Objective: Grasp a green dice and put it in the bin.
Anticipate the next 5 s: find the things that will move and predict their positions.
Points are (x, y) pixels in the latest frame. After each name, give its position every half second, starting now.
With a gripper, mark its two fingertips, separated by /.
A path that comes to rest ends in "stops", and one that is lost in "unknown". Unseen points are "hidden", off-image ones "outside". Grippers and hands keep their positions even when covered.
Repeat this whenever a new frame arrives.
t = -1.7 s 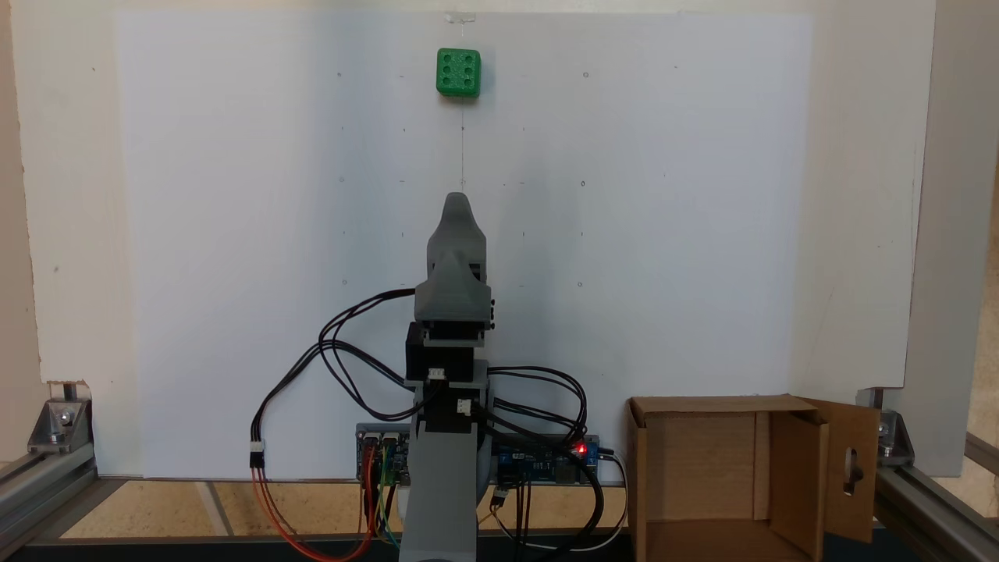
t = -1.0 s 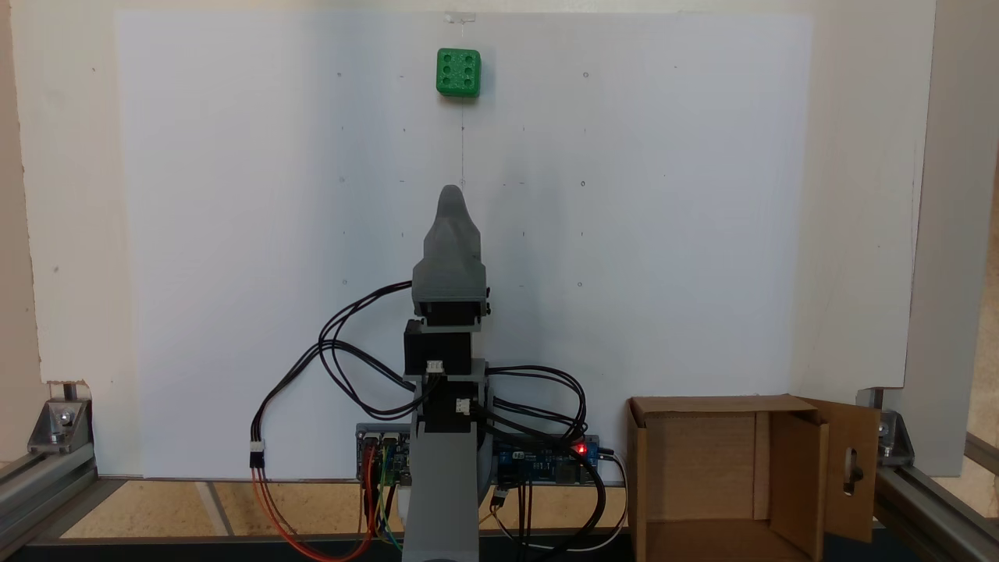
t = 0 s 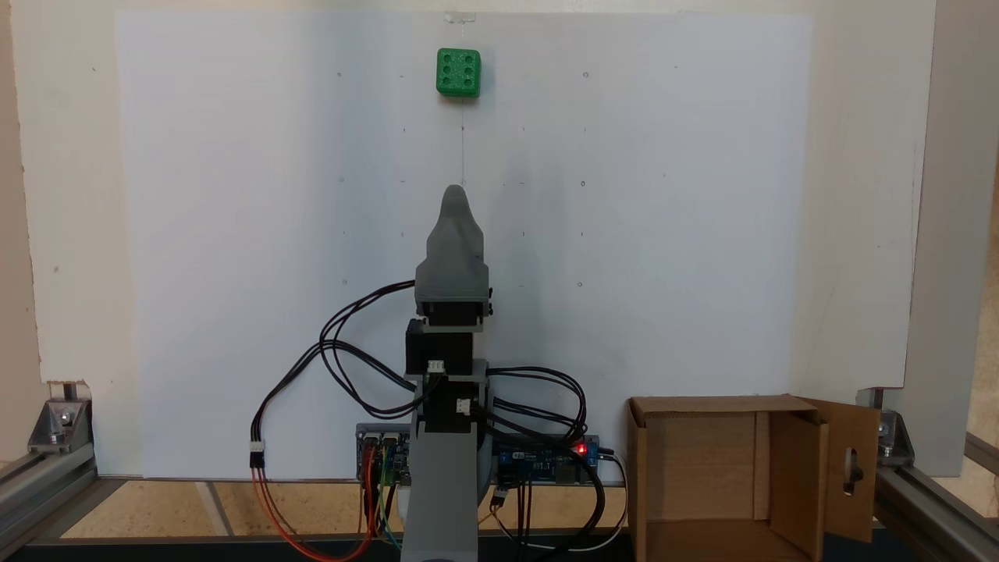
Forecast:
gripper: (447, 231)/(450, 209) (451, 187)/(454, 185) (427, 121)/(433, 150) (394, 103)/(407, 171) (418, 69)/(421, 146) (439, 24)/(436, 102) (445, 28)/(439, 103) (449, 26)/(442, 97) (450, 16)/(443, 86) (461, 16)/(452, 83) (466, 18)/(457, 84)

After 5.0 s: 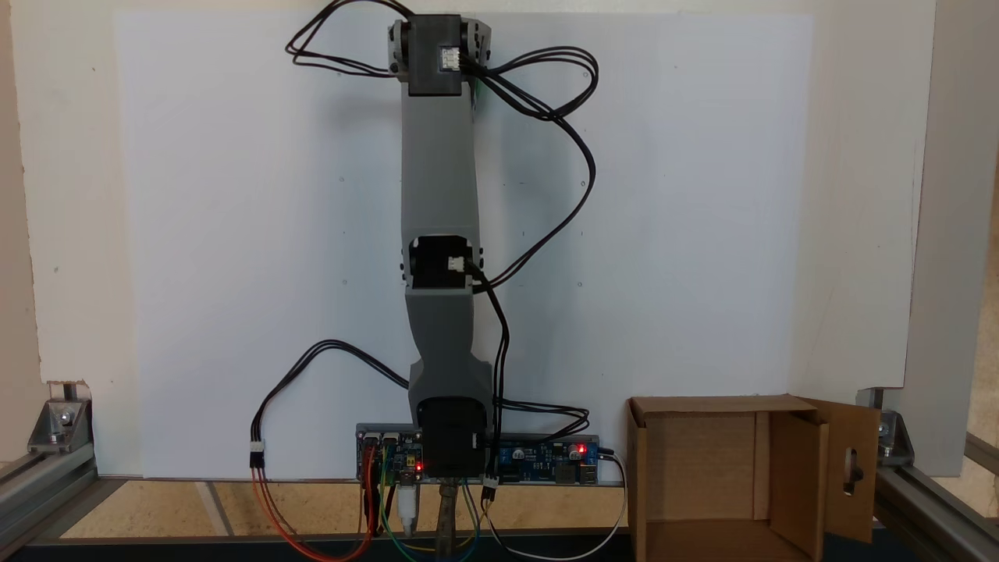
green dice: (459, 81) (459, 82) hidden hidden hidden hidden hidden hidden (697, 462) (702, 454) (706, 446)
gripper: (466, 18)/(457, 84) (468, 19)/(459, 84) (469, 18)/(459, 81) (471, 28)/(462, 81) (467, 51)/(462, 83) (436, 111)/(433, 148) (649, 215)/(625, 242) (821, 452)/(783, 455) (761, 461)/(704, 472) (909, 417)/(818, 415) (565, 110)/(540, 162)

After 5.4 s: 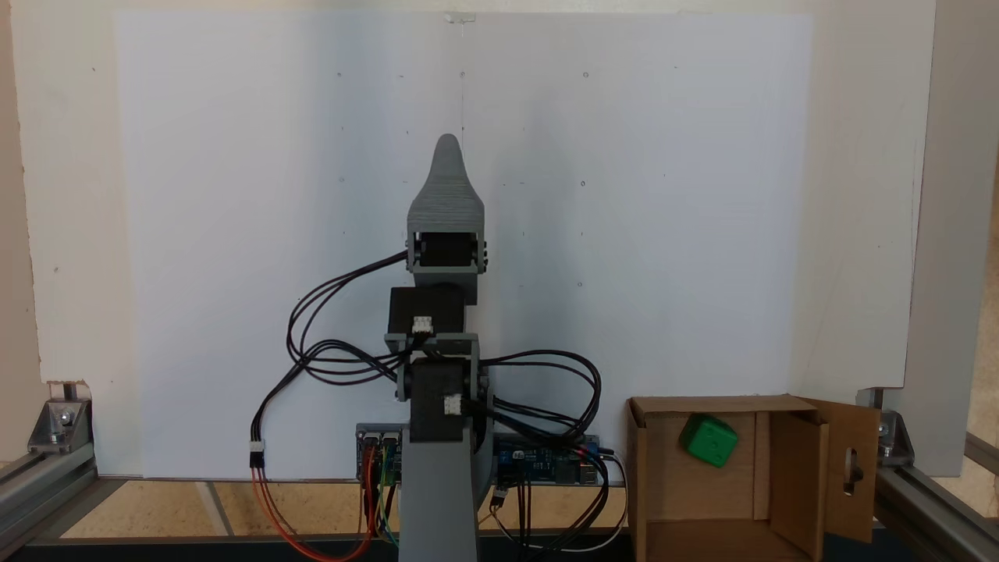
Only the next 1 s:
gripper: (440, 130)/(443, 167) (460, 171)/(460, 197) (455, 207)/(457, 203)

